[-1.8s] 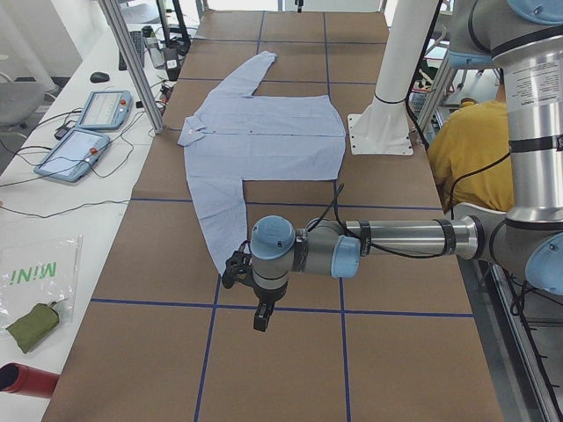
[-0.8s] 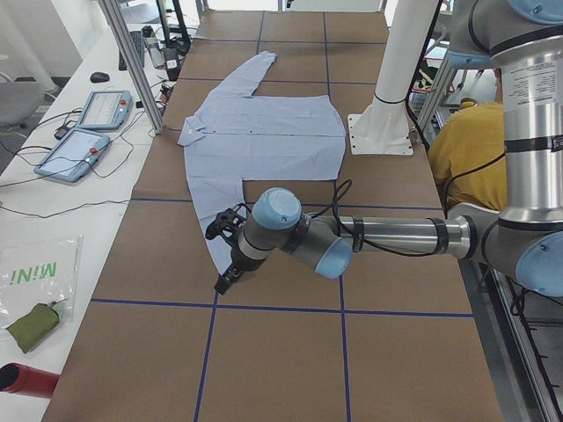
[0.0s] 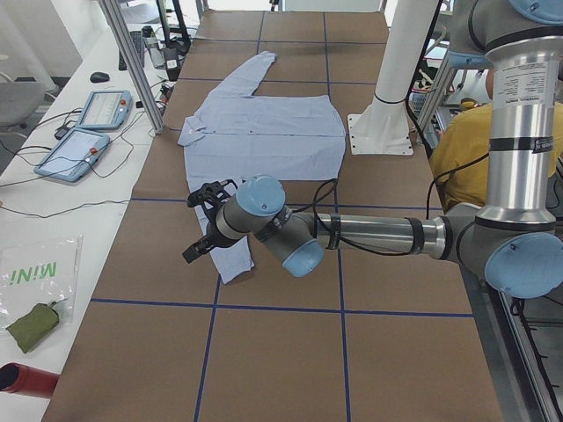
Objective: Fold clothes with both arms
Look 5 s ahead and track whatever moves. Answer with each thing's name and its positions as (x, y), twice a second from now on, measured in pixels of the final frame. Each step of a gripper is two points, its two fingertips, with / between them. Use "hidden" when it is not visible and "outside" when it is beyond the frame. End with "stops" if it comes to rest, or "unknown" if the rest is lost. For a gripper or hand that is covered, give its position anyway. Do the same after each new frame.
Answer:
robot's right gripper: (272, 13)/(270, 6) (264, 35)/(267, 29) (265, 48)/(268, 44) (269, 54)/(271, 50) (271, 55)/(273, 52) (272, 56)/(274, 53) (273, 57)/(274, 55) (271, 55)/(271, 55) (251, 50)/(251, 50) (230, 63)/(230, 63) (226, 89)/(227, 89)

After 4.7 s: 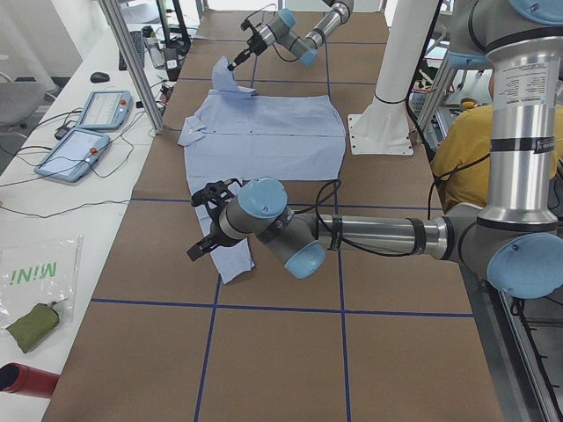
robot's left gripper: (195, 255)/(223, 238) (195, 255)/(223, 238) (195, 256)/(223, 239) (196, 257)/(223, 240) (196, 258)/(223, 240) (197, 256)/(223, 238) (212, 265)/(233, 245) (222, 271)/(235, 248) (237, 275)/(244, 256) (242, 274)/(246, 260) (246, 264)/(246, 263)
robot's right gripper: (228, 70)/(228, 70) (228, 100)/(228, 99) (238, 123)/(238, 123) (241, 132)/(241, 132) (241, 138)/(245, 129) (228, 115)/(236, 103) (233, 72)/(237, 62) (244, 40)/(244, 31) (253, 25)/(251, 17) stops

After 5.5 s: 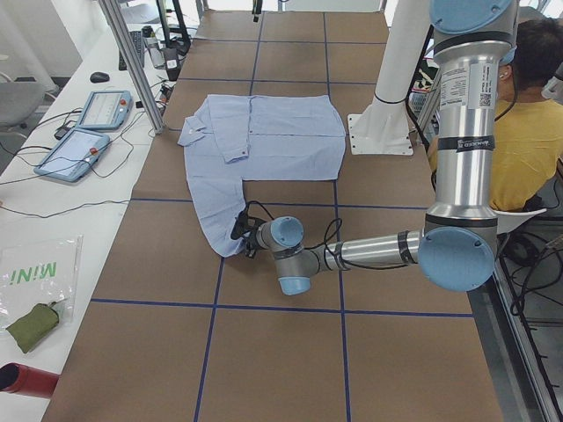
light blue shirt: (252, 150) (255, 146) (258, 142) (261, 138) stops
robot's left gripper: (247, 240)/(247, 240) (240, 188)/(240, 188) (238, 134)/(238, 133) (246, 107)/(246, 106) (247, 103)/(247, 103) (253, 103)/(253, 102) (259, 103)/(260, 103) (262, 107)/(267, 98) (262, 119)/(271, 103) (272, 125)/(282, 110) (285, 144)/(293, 127)
robot's right gripper: (255, 23)/(254, 16) (255, 23)/(254, 16) (255, 23)/(254, 16) (255, 23)/(253, 16) (255, 23)/(253, 16) (255, 23)/(253, 16) (254, 23)/(253, 16) (254, 22)/(253, 16) (259, 31)/(260, 25) (281, 55)/(282, 48) (303, 68)/(304, 60)

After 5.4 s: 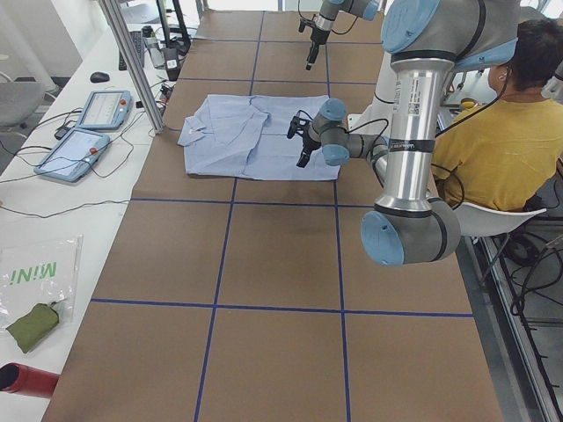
robot's left gripper: (298, 164)/(304, 147) (319, 178)/(322, 160) (328, 180)/(329, 168) (330, 181)/(330, 170) (331, 180)/(331, 171) (331, 177)/(332, 174) (332, 174)/(332, 173) (331, 168)/(331, 168) (330, 167)/(330, 167) stops
robot's right gripper: (307, 70)/(308, 63) (307, 71)/(308, 63) (307, 71)/(308, 63) (307, 70)/(308, 63) (307, 70)/(307, 63) (306, 70)/(307, 62) (307, 69)/(308, 62) (310, 71)/(312, 66) (318, 81)/(320, 76) (321, 87)/(322, 83) (322, 95)/(323, 92)

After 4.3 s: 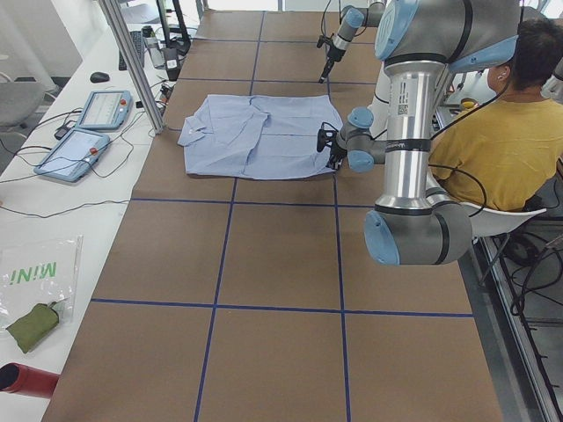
light blue shirt: (261, 136) (261, 136) (261, 136) (261, 136) (261, 136) (267, 130) (276, 119) (273, 122) (270, 126) (267, 130) (265, 130)
robot's left gripper: (328, 166)/(328, 166) (328, 165)/(328, 165) (327, 165)/(327, 165) (327, 165)/(327, 165) (327, 165)/(327, 165) (329, 154)/(329, 154) (348, 117)/(348, 116) (346, 112)/(346, 111) (311, 118)/(311, 118) (277, 119)/(277, 119) (257, 133)/(257, 133)
robot's right gripper: (320, 84)/(322, 80) (321, 92)/(323, 89) (322, 96)/(324, 93) (324, 98)/(325, 95) (325, 97)/(325, 97) (326, 90)/(326, 90) (337, 56)/(337, 56) (331, 52)/(331, 52) (303, 44)/(303, 44) (277, 52)/(277, 52) (263, 72)/(263, 72)

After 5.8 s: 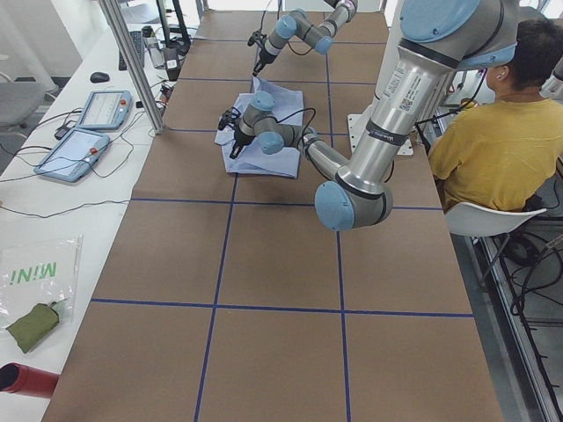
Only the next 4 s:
robot's left gripper: (232, 158)/(233, 157) (229, 160)/(230, 160) (229, 160)/(230, 160) (234, 158)/(238, 153) (251, 165)/(260, 149) (275, 175)/(282, 157) (288, 176)/(292, 160) (293, 176)/(296, 161) (294, 176)/(297, 163)
robot's right gripper: (254, 76)/(254, 76) (250, 80)/(250, 80) (246, 84)/(248, 82) (243, 79)/(248, 73) stops

